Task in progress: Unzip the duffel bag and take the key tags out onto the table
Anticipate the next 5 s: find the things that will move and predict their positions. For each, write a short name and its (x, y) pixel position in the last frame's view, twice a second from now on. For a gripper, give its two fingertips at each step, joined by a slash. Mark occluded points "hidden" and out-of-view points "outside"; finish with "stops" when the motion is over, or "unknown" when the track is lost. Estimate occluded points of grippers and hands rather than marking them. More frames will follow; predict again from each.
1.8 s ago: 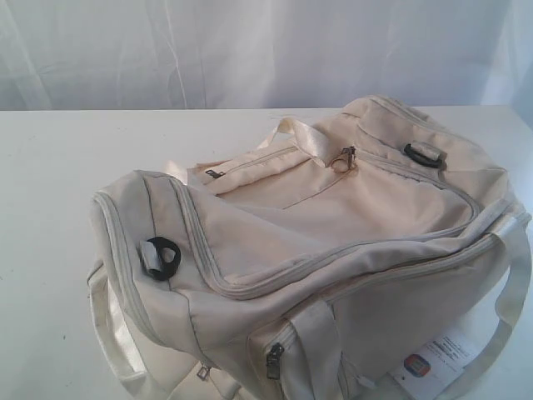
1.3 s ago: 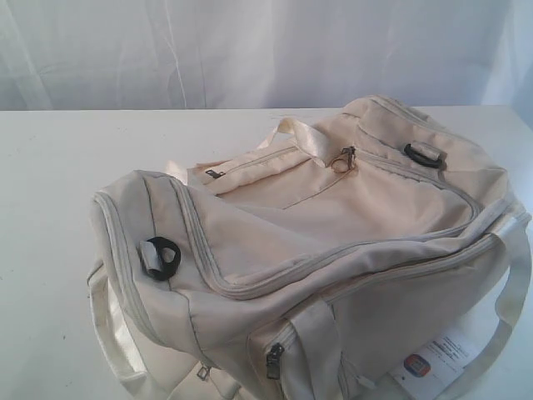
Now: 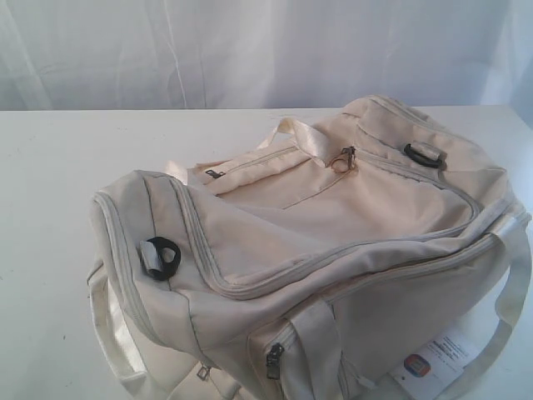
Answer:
beige duffel bag: (310, 253) (310, 253) (310, 253) (310, 253) (310, 253) (310, 253) (310, 253) (310, 253) (285, 261) (273, 264) (266, 265)
robot's left gripper: outside outside outside outside (27, 235)/(31, 237) (134, 260)/(136, 263) (247, 254)/(254, 268) (267, 265)/(299, 337) (208, 317)/(211, 328) (128, 278)/(130, 289) (86, 222)/(106, 277)
robot's right gripper: outside outside outside outside outside (413, 139)/(413, 139) (451, 129)/(451, 129) (474, 173)/(474, 173) (475, 172)/(475, 172) (475, 169)/(475, 169) (477, 167)/(477, 167)

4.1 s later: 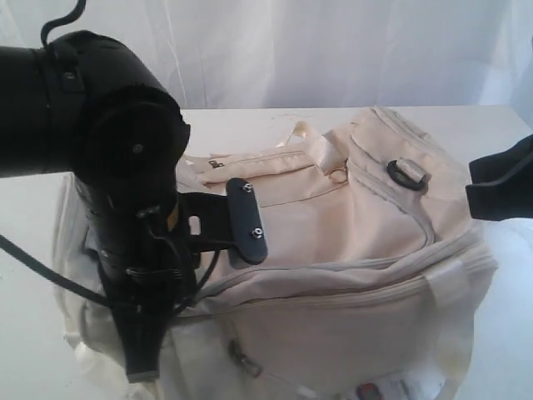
beige duffel bag: (279, 263) (272, 264) (265, 266) (258, 267) (258, 267) (258, 267) (258, 267) (259, 266) (266, 261) (275, 257) (275, 257)
robot's left gripper: (169, 307)/(171, 318) (127, 278)/(130, 289) (81, 218)/(103, 275) (78, 110)/(136, 148) (252, 159)/(295, 170) (307, 156)/(346, 150) (306, 174)/(342, 162) (339, 173)/(344, 171) (343, 95)/(346, 94) (347, 73)/(351, 72) (338, 71)/(342, 70)
robot's right gripper: (475, 174)/(475, 174) (475, 168)/(475, 168) (477, 166)/(477, 166) (477, 158)/(477, 158) (477, 161)/(477, 161) (478, 161)/(478, 161) (478, 162)/(478, 162) (478, 163)/(478, 163) (478, 163)/(478, 163) (434, 157)/(455, 156) (357, 159)/(393, 167)

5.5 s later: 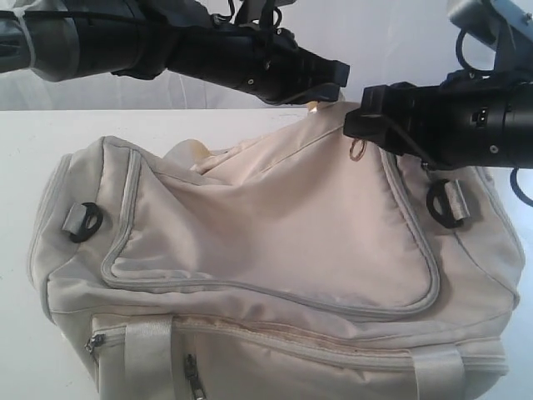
robot's left gripper: (339, 87)/(343, 86) (340, 86)/(343, 85) (340, 86)/(344, 86) (328, 87)/(331, 86) (320, 91)/(323, 90) (319, 91)/(323, 90) (319, 92)/(323, 91) (286, 80)/(330, 71) (277, 124)/(316, 129) (389, 250)/(429, 294) (407, 231)/(438, 287)
robot's right gripper: (344, 128)/(378, 139) (335, 150)/(367, 161) (348, 155)/(355, 157) (361, 162)/(363, 162) (373, 193)/(375, 193) (420, 274)/(423, 274) (407, 359)/(409, 359) (387, 359)/(426, 351) (461, 230)/(523, 217) (474, 196)/outside (474, 194)/outside

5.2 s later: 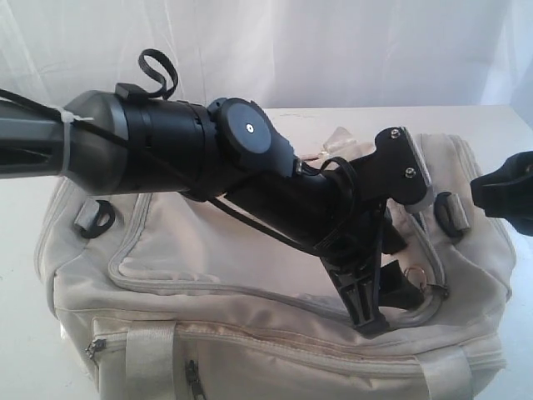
robot's left gripper: (405, 244)/(435, 300) (421, 256)/(448, 314) (434, 290)/(442, 307) (442, 275)/(446, 283) (432, 275)/(437, 282) (438, 265)/(444, 273) (435, 284)/(443, 290) (420, 327)/(426, 331) (469, 299)/(476, 302) (449, 337)/(456, 341) (410, 337)/(416, 341)
robot's right gripper: (474, 194)/outside (474, 192)/outside (476, 191)/outside (475, 191)/outside (443, 214)/(503, 209) (397, 237)/(445, 233) (413, 220)/(418, 220) (411, 223)/(415, 223) (417, 217)/(422, 217) (417, 219)/(422, 219) (430, 215)/(435, 215)

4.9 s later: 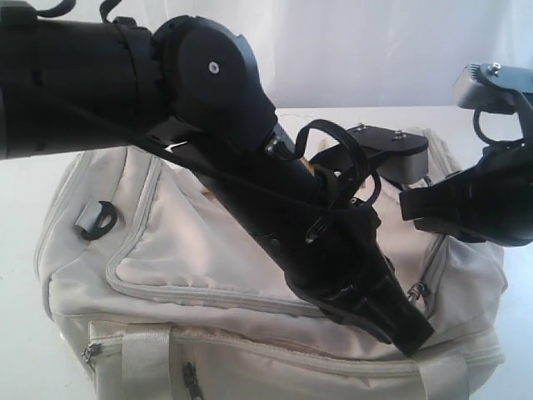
robot's left gripper: (406, 343)/(412, 348) (454, 287)/(461, 291) (429, 334)/(501, 394) (442, 306)/(521, 363) (438, 258)/(519, 296) (473, 294)/(482, 298) (434, 328)/(442, 334) (294, 322)/(300, 331) (163, 289)/(168, 297) (80, 257)/(85, 265) (86, 253)/(90, 260)
robot's right gripper: (424, 216)/(429, 216) (437, 197)/(442, 197) (442, 184)/(446, 183) (442, 183)/(447, 183) (450, 180)/(454, 180) (452, 188)/(457, 187) (452, 188)/(456, 188) (456, 186)/(460, 186) (456, 184)/(460, 184) stops

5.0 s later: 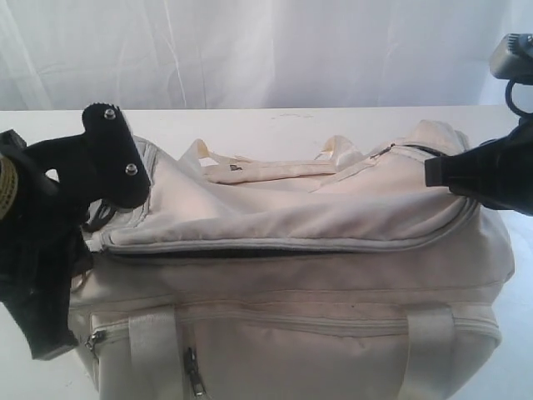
robot's left gripper: (86, 253)/(90, 260) (84, 286)/(85, 295) (96, 300)/(97, 309) (96, 288)/(97, 296) (97, 275)/(98, 282) (92, 250)/(94, 255) (115, 196)/(119, 201) (113, 150)/(117, 154) (139, 142)/(143, 147) (136, 136)/(141, 140) (150, 128)/(154, 132)
robot's right gripper: (456, 181)/(461, 181) (418, 155)/(467, 135) (315, 273)/(334, 206) (184, 312)/(204, 241) (150, 312)/(166, 261) (160, 312)/(161, 309) (159, 308)/(160, 305) (159, 293)/(160, 290) (160, 291)/(161, 288) (162, 291)/(163, 288) (164, 272)/(165, 269)

